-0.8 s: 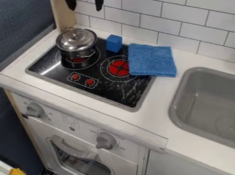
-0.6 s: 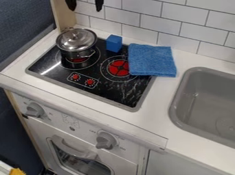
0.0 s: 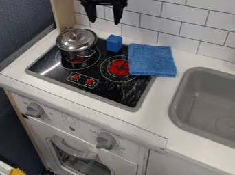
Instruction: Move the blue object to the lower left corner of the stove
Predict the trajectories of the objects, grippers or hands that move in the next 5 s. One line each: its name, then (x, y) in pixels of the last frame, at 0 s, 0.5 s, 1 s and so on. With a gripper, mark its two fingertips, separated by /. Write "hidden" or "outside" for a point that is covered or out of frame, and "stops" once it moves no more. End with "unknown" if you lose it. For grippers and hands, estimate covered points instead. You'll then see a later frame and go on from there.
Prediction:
blue cube: (114, 43) (114, 43) (114, 43) (114, 43) (112, 37) (92, 19) (51, 20) (41, 40) (42, 55) (45, 62) (47, 64)
black gripper: (93, 22)/(117, 24) (104, 33)/(126, 37) (102, 42)/(124, 46) (105, 47)/(122, 50) (103, 41)/(120, 43) (83, 25)/(101, 25) (42, 29)/(61, 27) (32, 49)/(51, 47) (32, 63)/(51, 61) (36, 69)/(54, 67) (33, 71)/(59, 68)

